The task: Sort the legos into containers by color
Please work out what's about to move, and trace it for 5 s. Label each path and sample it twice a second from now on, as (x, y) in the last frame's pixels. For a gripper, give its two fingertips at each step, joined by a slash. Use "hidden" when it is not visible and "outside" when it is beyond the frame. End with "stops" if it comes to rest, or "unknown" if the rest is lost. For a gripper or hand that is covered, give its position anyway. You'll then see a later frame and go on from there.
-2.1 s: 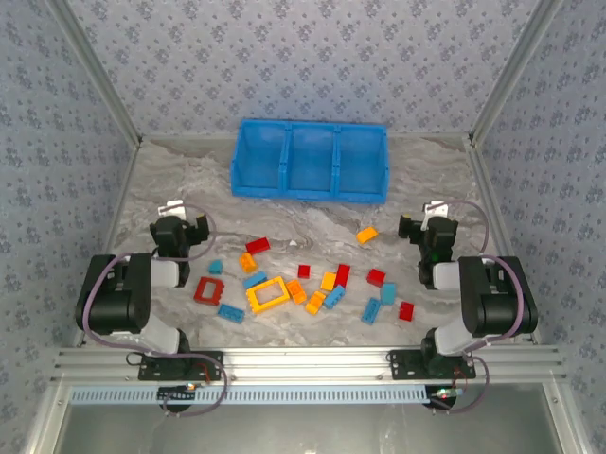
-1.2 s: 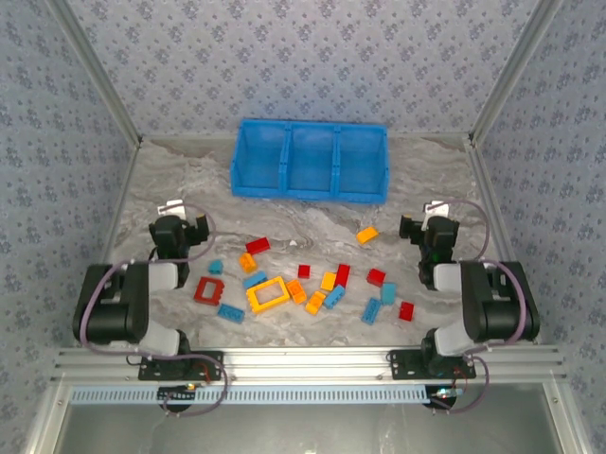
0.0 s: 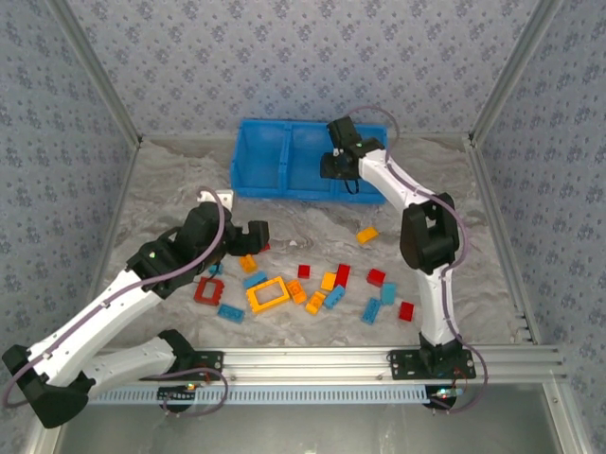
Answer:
blue three-compartment bin: (311, 161) (313, 166) (316, 172) (319, 178) stops
orange brick: (366, 235) (366, 235) (366, 235) (366, 235) (366, 235) (366, 235) hidden hidden (366, 199) (365, 201) hidden
robot's left gripper: (225, 226)/(261, 226) (216, 234)/(252, 234) (217, 235)/(252, 234) (245, 239)/(277, 242) (277, 247)/(308, 254) (279, 247)/(310, 255) (279, 247)/(310, 255) (286, 237)/(318, 245) (330, 239)/(364, 256) (334, 242)/(369, 260) (220, 259)/(249, 254)
robot's right gripper: (328, 170)/(343, 171) (338, 178)/(345, 178) (342, 194)/(348, 194) (358, 191)/(377, 196) (362, 230)/(383, 239) (360, 231)/(379, 241) (367, 236)/(375, 240) (367, 201)/(375, 203) (363, 193)/(371, 196) (360, 194)/(376, 199) (325, 208)/(343, 206)

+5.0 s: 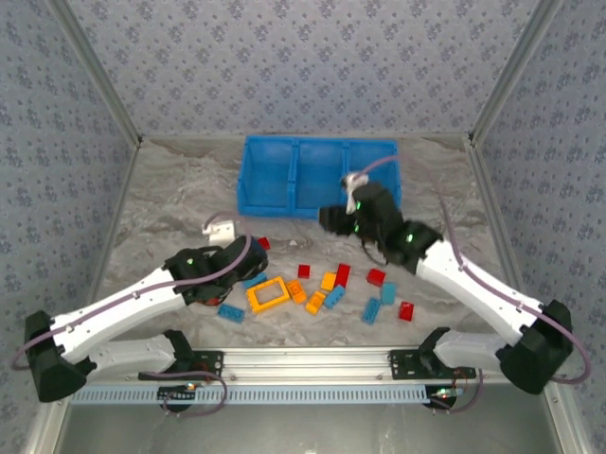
red window-frame brick: (208, 290) (208, 290) (208, 290) (211, 294) (212, 278) (241, 216) (265, 167) (266, 174) (265, 176) stops
robot's left gripper: (219, 260)/(248, 255) (203, 290)/(224, 286) (209, 292)/(224, 289) (215, 290)/(222, 290) (218, 271)/(223, 270) (269, 184)/(273, 184) (271, 162)/(275, 162) (271, 171)/(275, 171) (267, 173)/(276, 173) (265, 165)/(283, 165) (276, 232)/(302, 236)
robot's right gripper: (323, 211)/(341, 208) (286, 305)/(301, 292) (282, 305)/(297, 292) (278, 303)/(293, 290) (280, 291)/(296, 279) (289, 224)/(310, 216) (292, 198)/(315, 192) (290, 203)/(312, 197) (262, 219)/(283, 207) (302, 223)/(327, 216) (376, 278)/(403, 280)

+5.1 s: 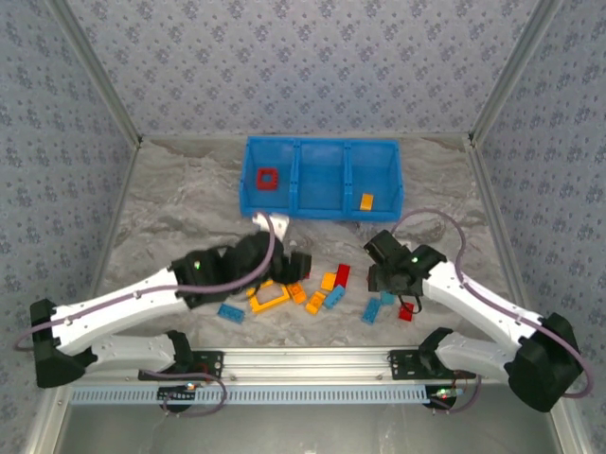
teal brick: (387, 293) (387, 293) hidden (320, 197) stops
robot's left gripper: (279, 248)/(305, 255) (292, 288)/(317, 299) (296, 282)/(320, 293) (261, 229)/(289, 229) (258, 224)/(284, 224) (245, 233)/(272, 232) (234, 242)/(261, 248) (247, 243)/(269, 256) (251, 241)/(269, 251) (256, 246)/(264, 250) (260, 175)/(269, 176)
robot's right gripper: (377, 281)/(404, 284) (377, 288)/(396, 289) (378, 282)/(387, 281) (325, 206)/(333, 205) (316, 195)/(327, 195) (312, 184)/(329, 183) (300, 253)/(320, 241) (304, 285)/(324, 271) (299, 288)/(318, 275) (299, 287)/(318, 274) (282, 231)/(306, 219)

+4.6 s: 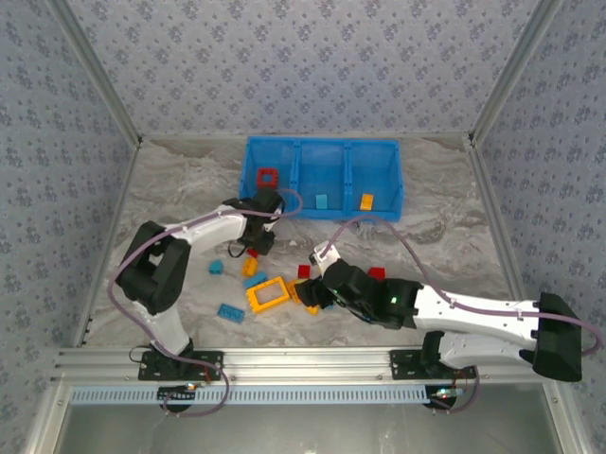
long red brick: (257, 247) hidden hidden hidden (287, 177) stops
orange window-frame brick: (268, 295) (268, 295) (268, 295) (268, 295) (268, 295) (268, 295) (268, 294) (267, 293) (293, 253) (335, 204) (374, 166)
robot's left gripper: (255, 242)/(263, 246) (263, 161)/(272, 161) (275, 167)/(286, 165) (267, 168)/(283, 165) (228, 209)/(248, 207) (197, 274)/(216, 267) (192, 271)/(212, 264) (192, 271)/(212, 264) (208, 262)/(227, 256) (302, 230)/(322, 232) (345, 201)/(366, 204)
robot's right gripper: (299, 282)/(318, 269) (276, 217)/(301, 206) (255, 194)/(279, 183) (273, 202)/(297, 193) (271, 283)/(284, 271) (256, 296)/(265, 285) (247, 299)/(258, 292) (251, 301)/(259, 296) (260, 273)/(266, 270) (354, 187)/(360, 188) (360, 164)/(365, 165)

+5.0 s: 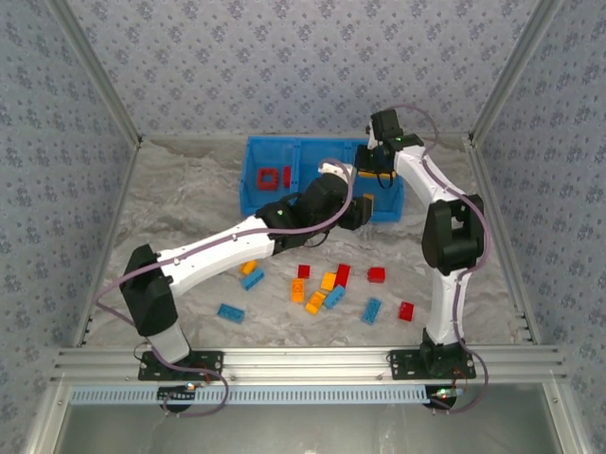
robot's left gripper: (345, 201)/(366, 204) (348, 199)/(369, 203) (346, 200)/(367, 203) (350, 200)/(372, 204) (284, 217)/(306, 218) (226, 260)/(249, 257) (241, 262)/(261, 262) (295, 261)/(317, 265) (294, 268)/(313, 271) (297, 268)/(307, 269) (263, 201)/(273, 200)
robot's right gripper: (360, 164)/(365, 165) (358, 167)/(363, 168) (358, 168)/(366, 169) (360, 161)/(370, 162) (341, 182)/(354, 179) (312, 290)/(324, 280) (320, 280)/(333, 272) (337, 279)/(356, 271) (338, 283)/(357, 275) (339, 284)/(357, 276) (318, 263)/(338, 255)

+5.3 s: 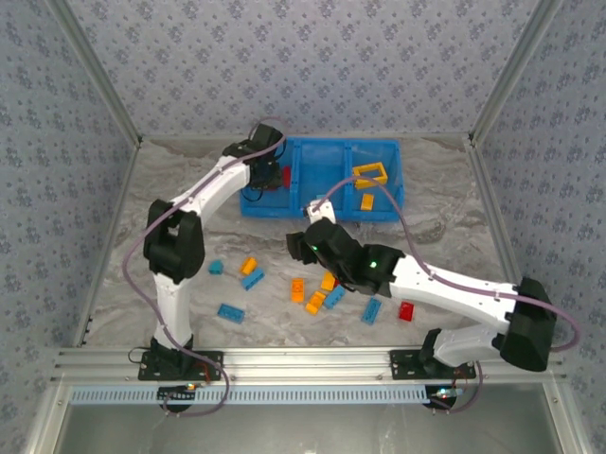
small orange brick: (249, 266) (249, 266) (249, 266) hidden hidden hidden hidden hidden hidden (377, 203) hidden
robot's left gripper: (263, 182)/(273, 181) (258, 195)/(274, 193) (226, 187)/(248, 181) (177, 258)/(199, 248) (172, 265)/(194, 255) (174, 271)/(195, 260) (192, 271)/(211, 261) (263, 259)/(282, 258) (310, 252)/(331, 255) (306, 251)/(328, 255) (223, 265)/(248, 257)
robot's right gripper: (293, 234)/(314, 228) (290, 231)/(311, 226) (260, 259)/(281, 251) (237, 265)/(261, 252) (243, 272)/(262, 254) (247, 268)/(259, 257) (255, 262)/(266, 252) (332, 205)/(348, 202) (374, 201)/(389, 201) (370, 197)/(391, 196) (346, 184)/(368, 181)

